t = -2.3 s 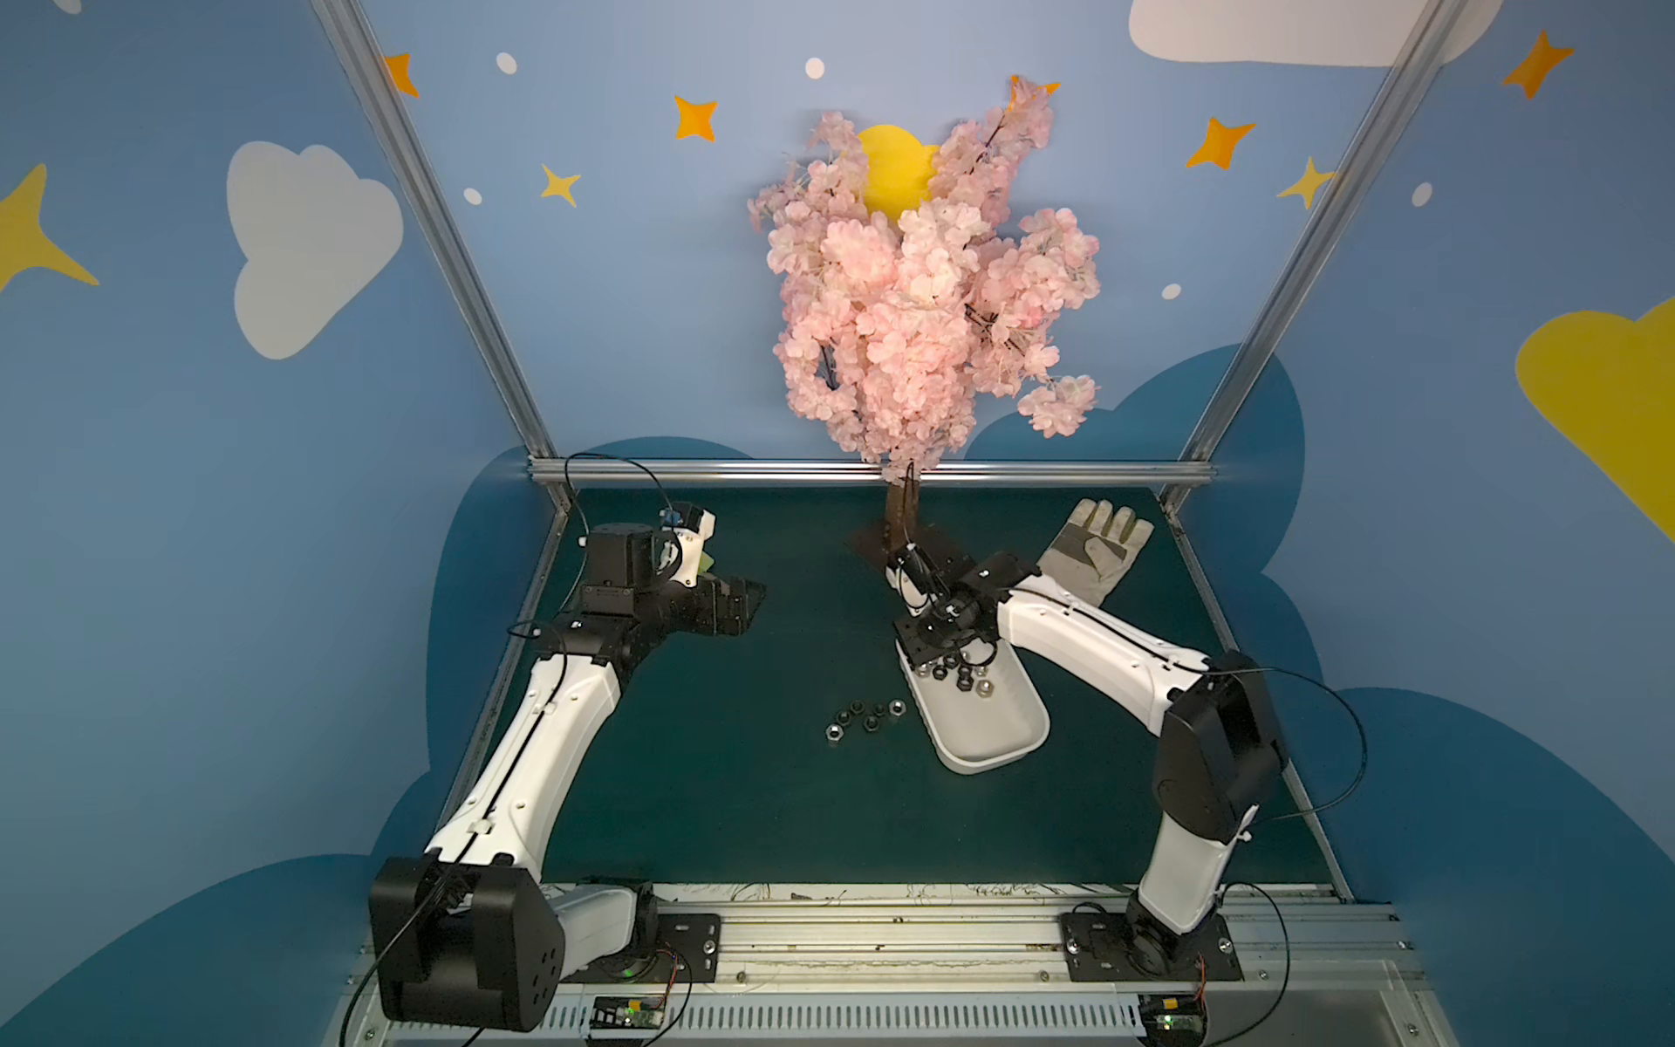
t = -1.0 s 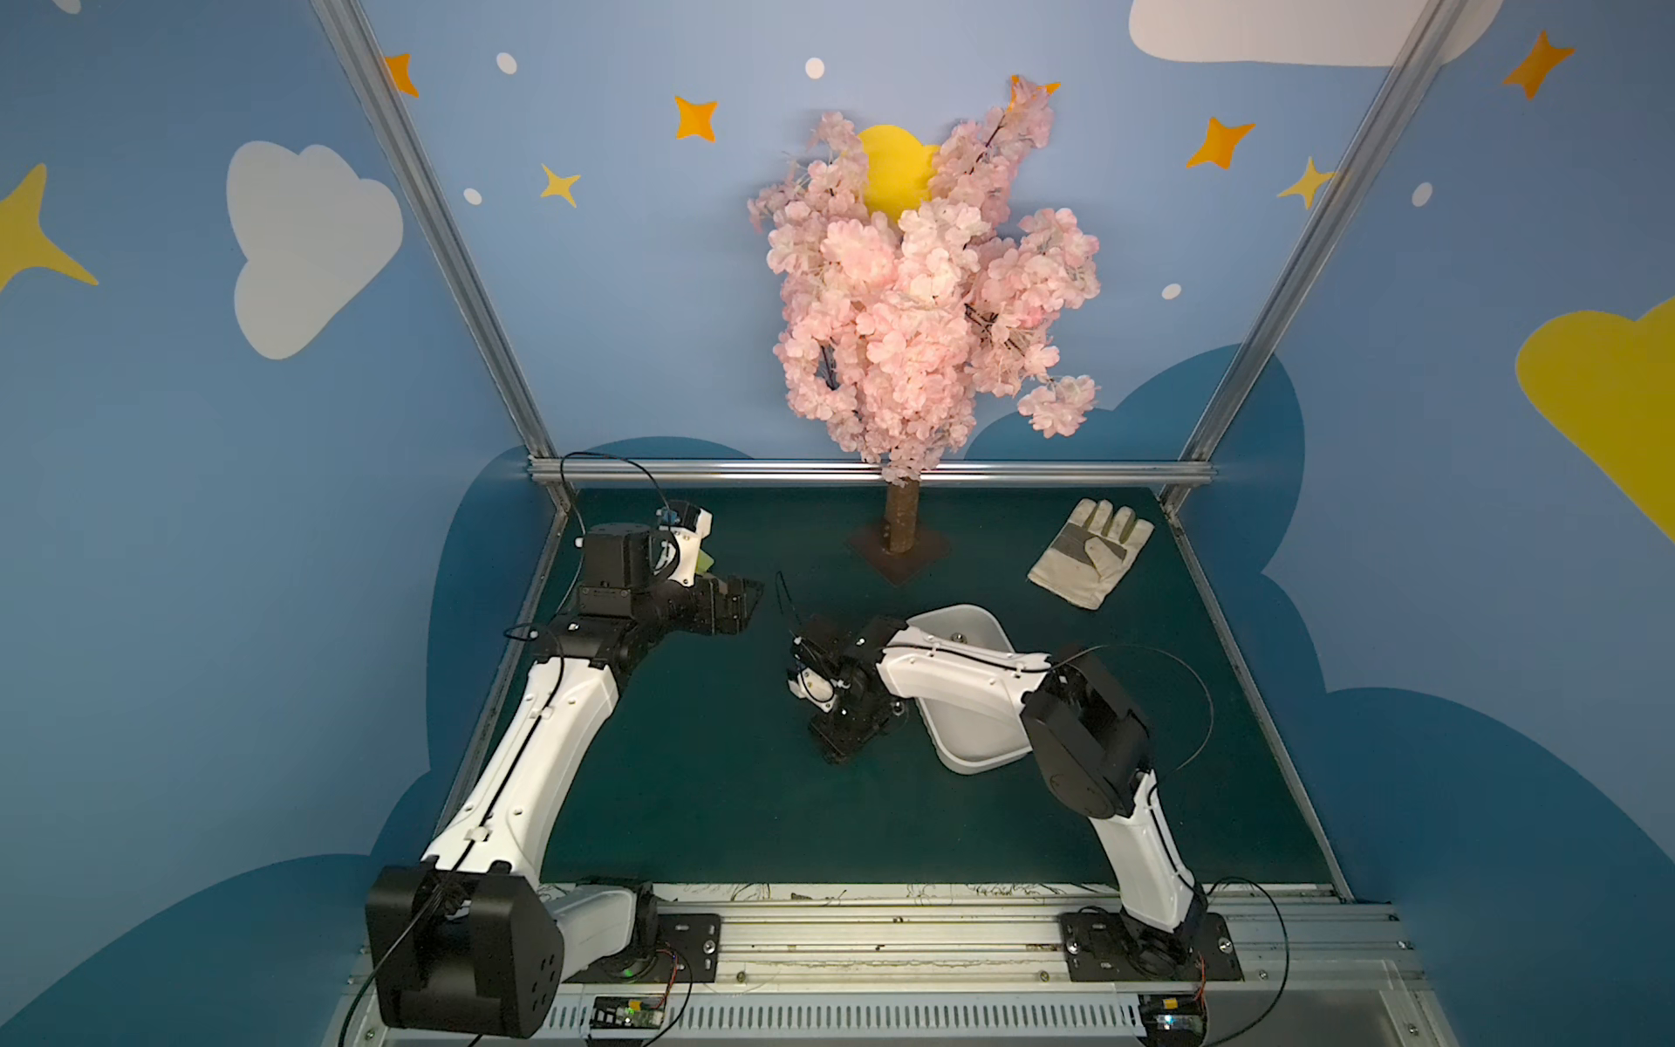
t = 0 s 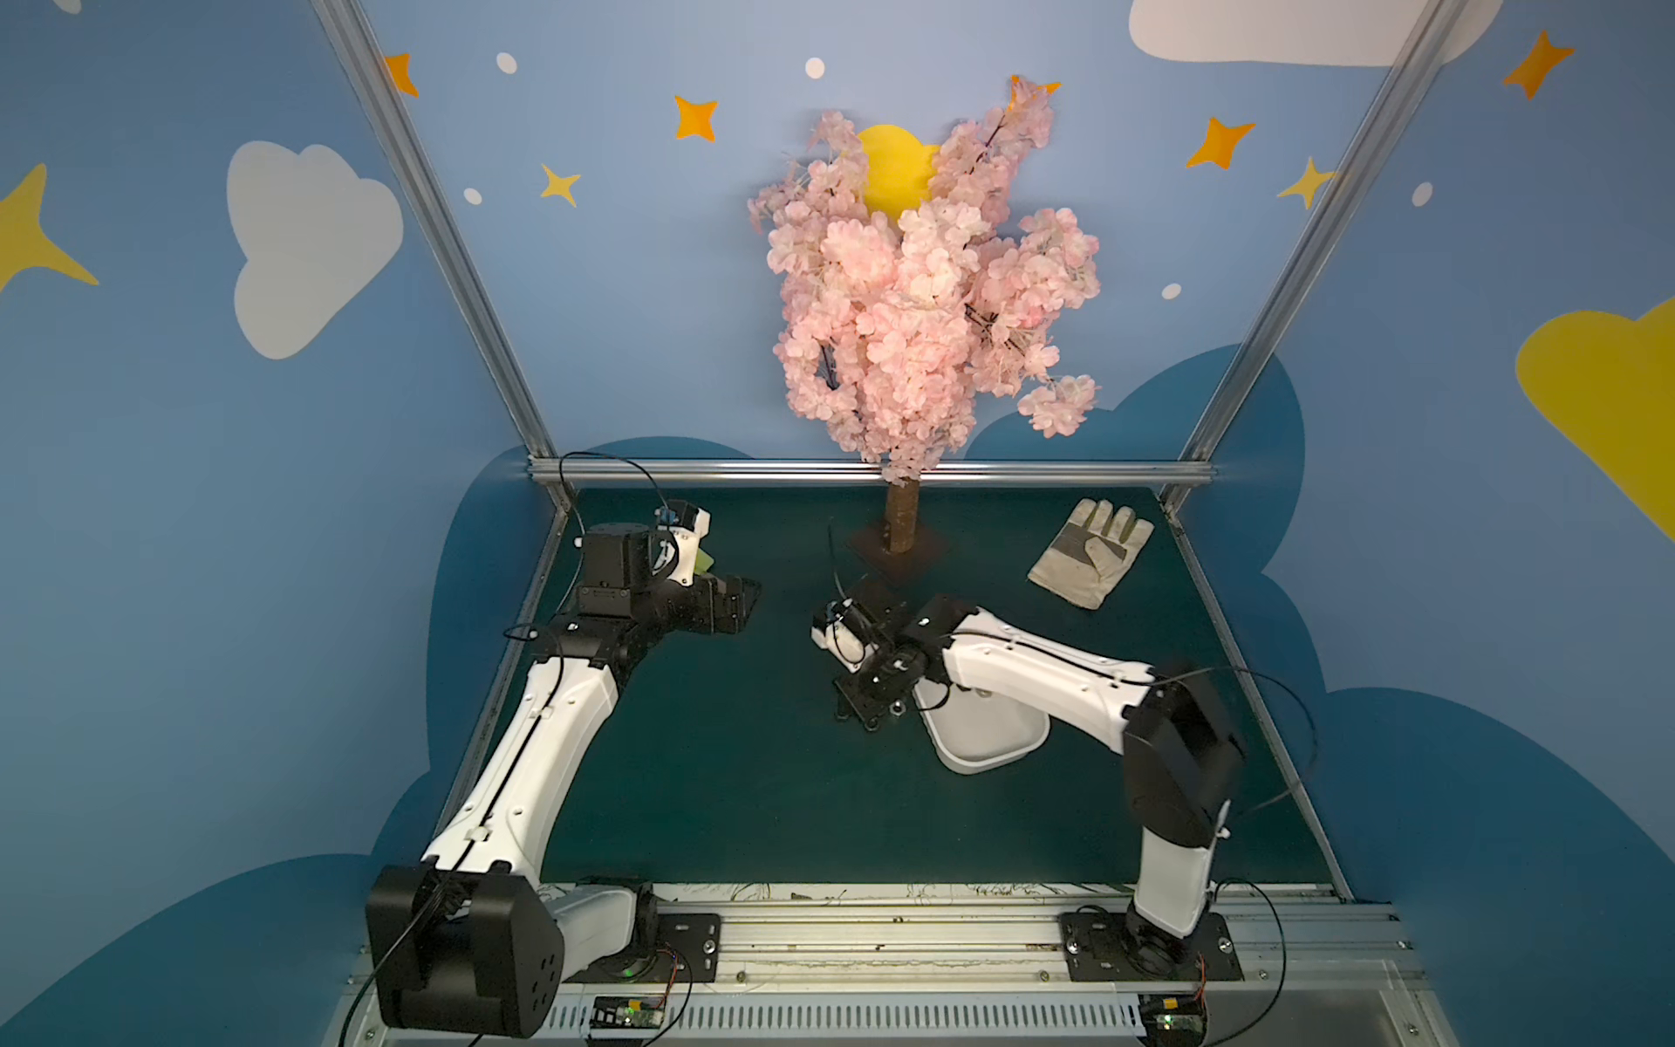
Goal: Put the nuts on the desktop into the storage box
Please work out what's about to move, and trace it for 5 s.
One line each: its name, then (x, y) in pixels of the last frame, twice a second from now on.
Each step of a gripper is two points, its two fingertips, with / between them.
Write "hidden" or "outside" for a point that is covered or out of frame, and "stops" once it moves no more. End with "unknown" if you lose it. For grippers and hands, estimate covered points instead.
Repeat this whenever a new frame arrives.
black nut: hidden (845, 712) (845, 712) (845, 712) (845, 712) hidden hidden hidden hidden hidden (947, 683)
right gripper: (840, 701)/(853, 717) (945, 681)/(955, 696) (929, 681)/(940, 696) (921, 654)/(932, 675) (840, 689)/(855, 712) (825, 700)/(841, 722) (860, 688)/(873, 706) (921, 661)/(932, 679) (955, 681)/(966, 699) (934, 678)/(945, 694) (926, 649)/(937, 670)

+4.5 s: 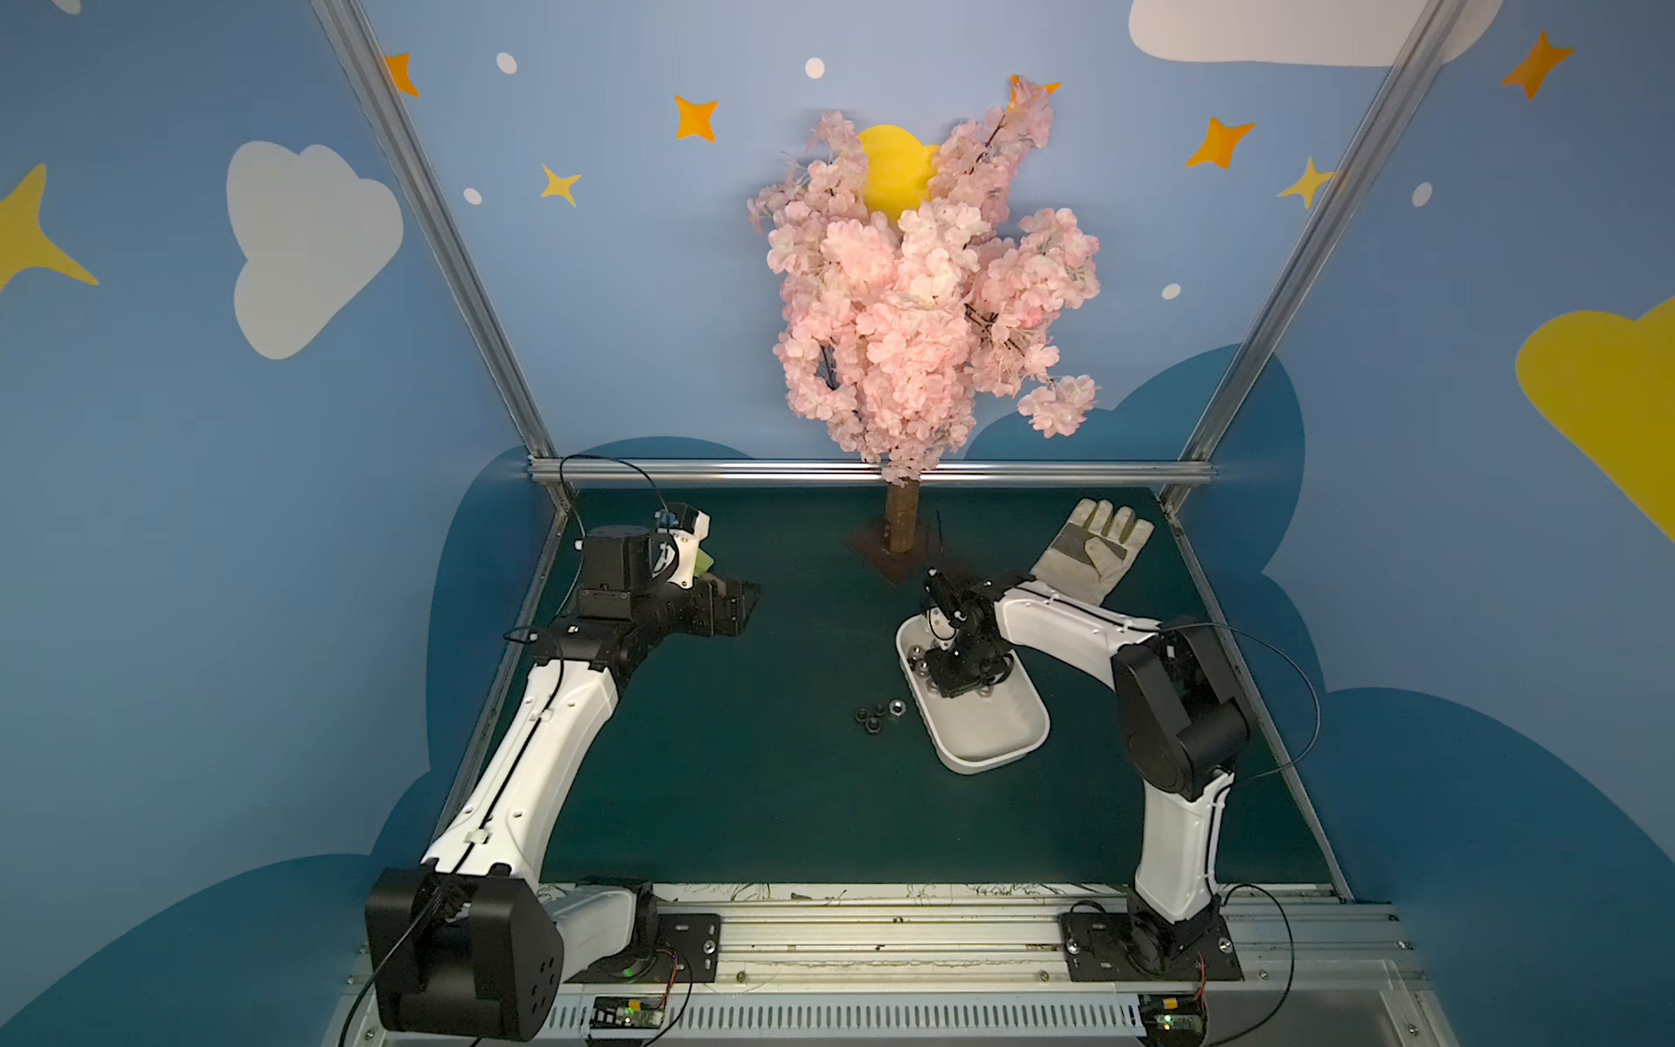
black nut: (864, 715) (864, 715) hidden hidden hidden hidden hidden hidden (960, 678) (960, 678) hidden
right gripper: (934, 678)/(945, 694) (926, 649)/(937, 670) (893, 671)/(906, 692) (860, 693)/(875, 714) (841, 707)/(855, 726) (886, 686)/(898, 703) (949, 671)/(959, 688) (946, 673)/(957, 693) (918, 662)/(930, 683) (871, 672)/(887, 693) (851, 712)/(867, 735)

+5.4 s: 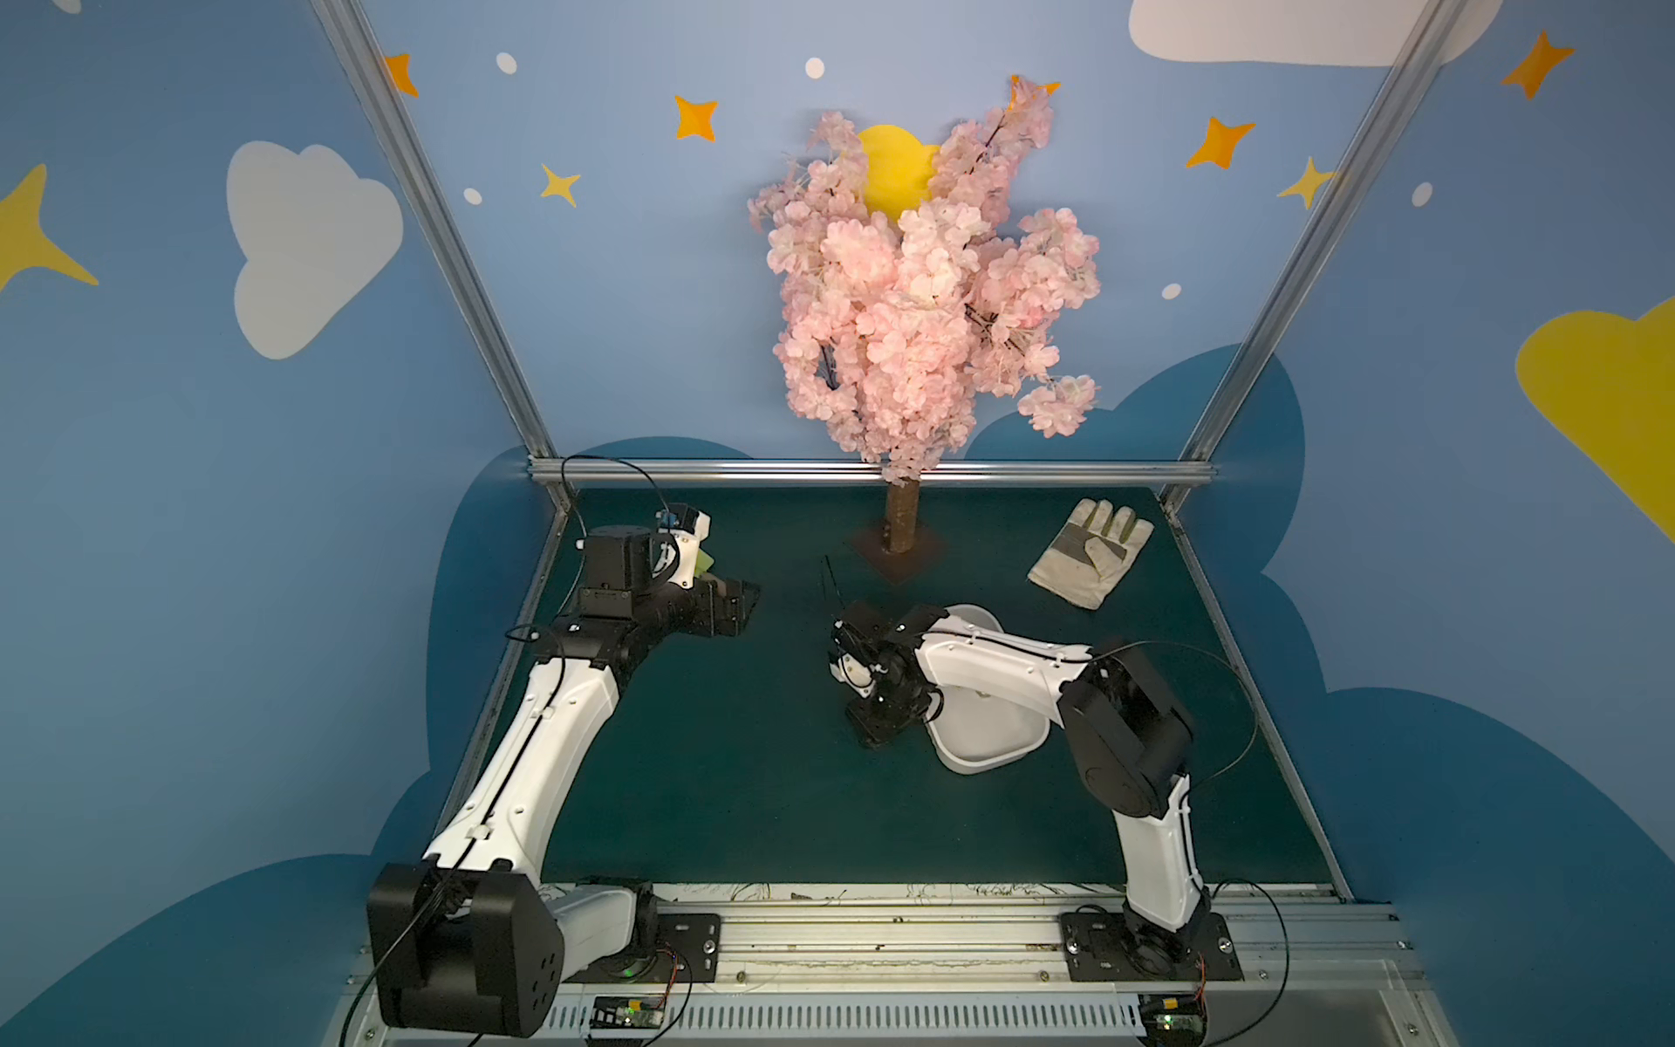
right gripper: (853, 722)/(869, 743) (853, 716)/(867, 735) (874, 692)/(887, 708) (944, 668)/(955, 684) (930, 676)/(941, 692) (924, 652)/(934, 673) (856, 683)/(872, 704) (856, 701)/(872, 722) (861, 699)/(877, 717) (868, 699)/(881, 715) (894, 678)/(907, 695)

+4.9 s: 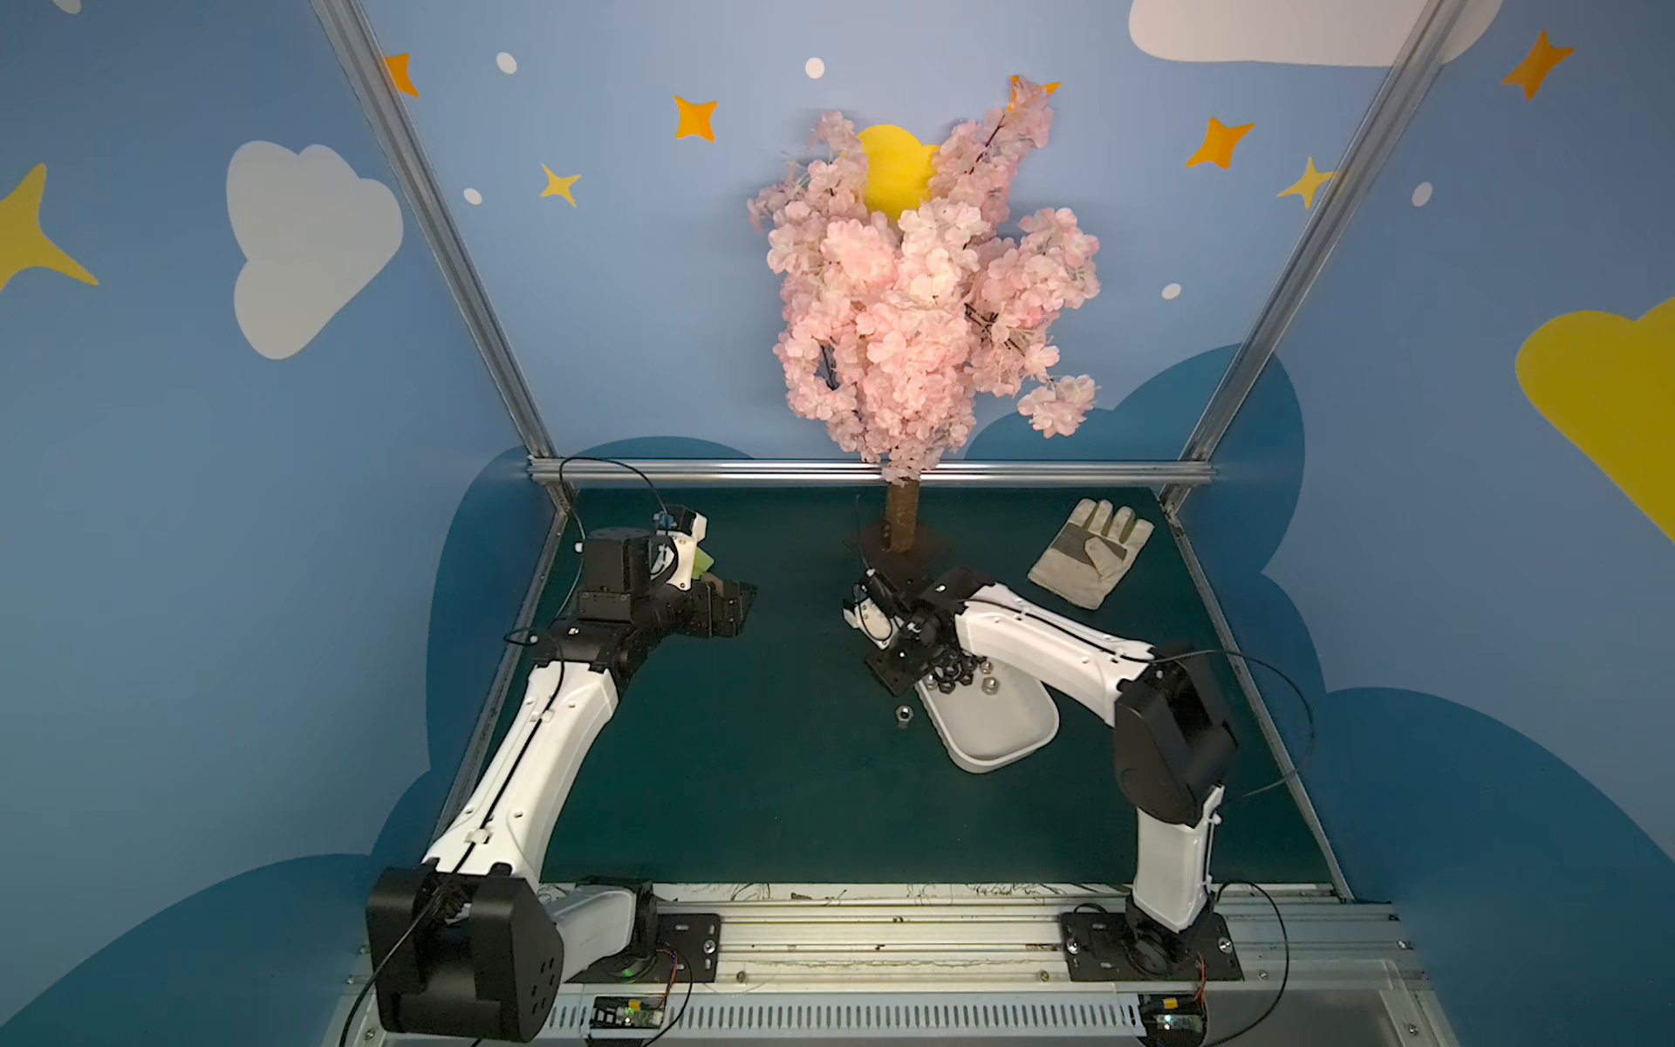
right gripper: (877, 678)/(890, 694) (963, 681)/(974, 699) (963, 681)/(974, 699) (958, 660)/(968, 681) (887, 681)/(903, 701) (872, 696)/(888, 719) (877, 709)/(892, 728) (879, 712)/(892, 728) (885, 670)/(898, 686) (946, 681)/(956, 697) (952, 664)/(962, 682)

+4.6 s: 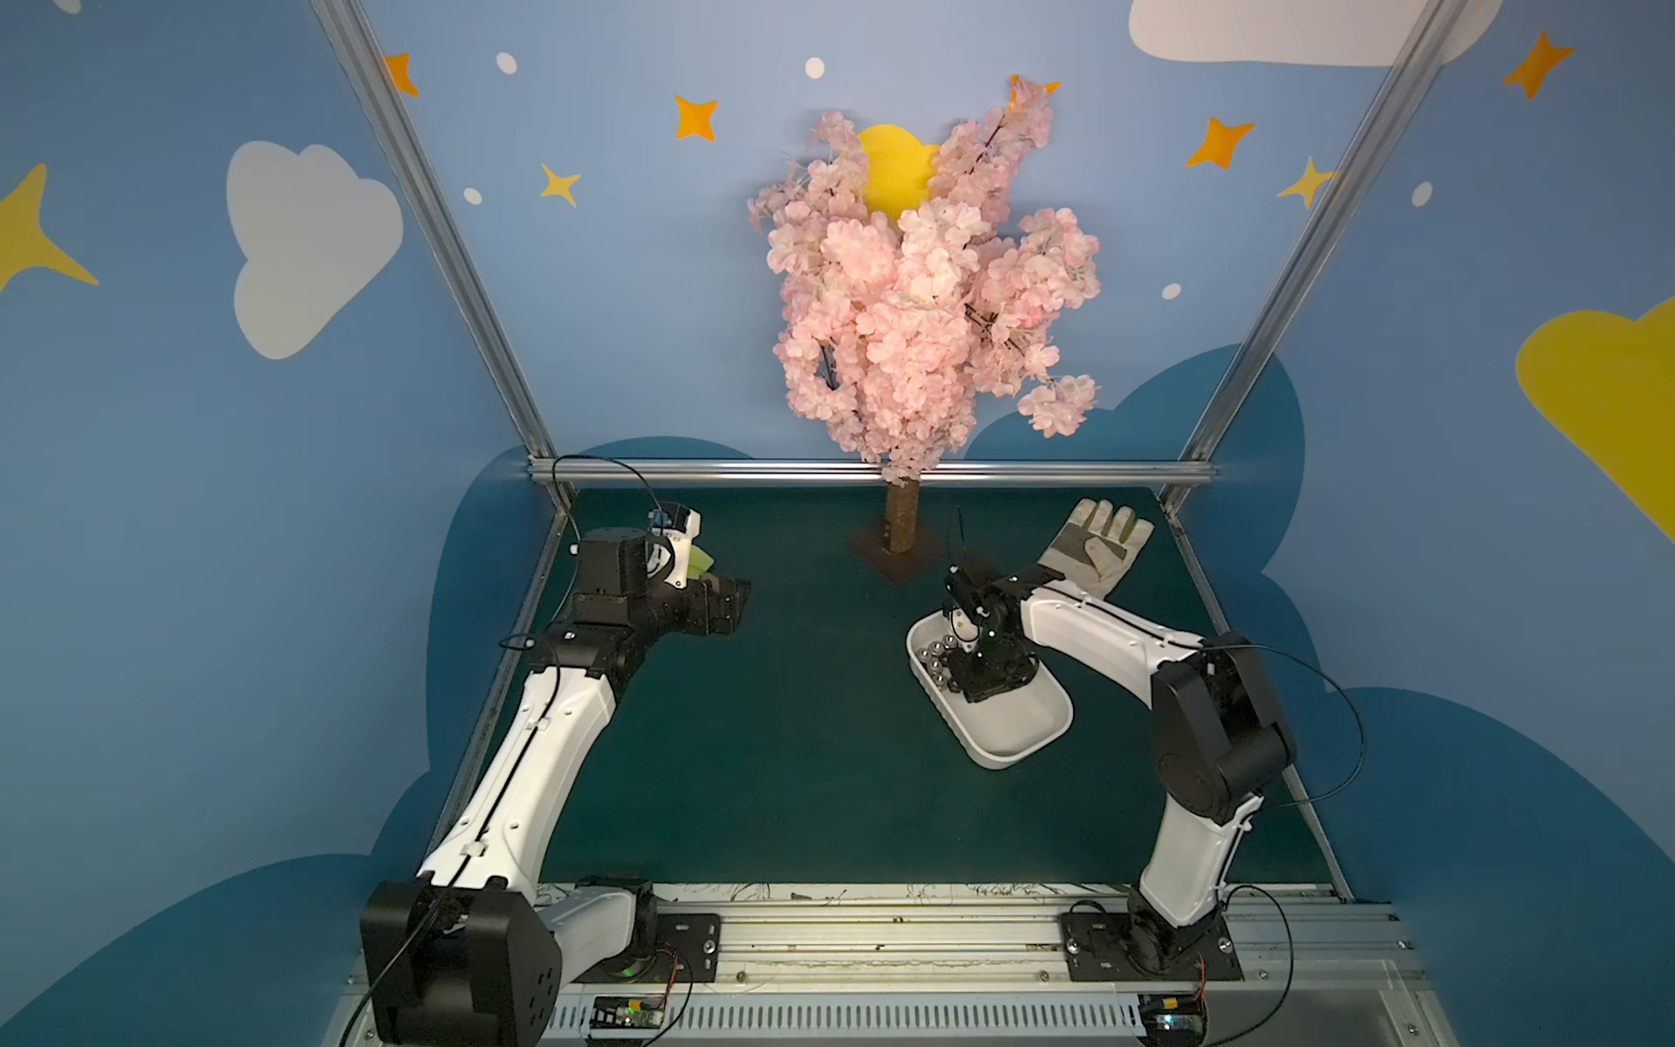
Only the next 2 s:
left gripper: (751, 586)/(735, 628) (721, 609)/(713, 647) (696, 626)/(693, 665) (698, 642)/(695, 677) (708, 658)/(705, 689)
right gripper: (958, 683)/(968, 699) (950, 659)/(961, 678) (982, 598)/(988, 636) (1076, 611)/(1074, 653) (1082, 638)/(1077, 675)

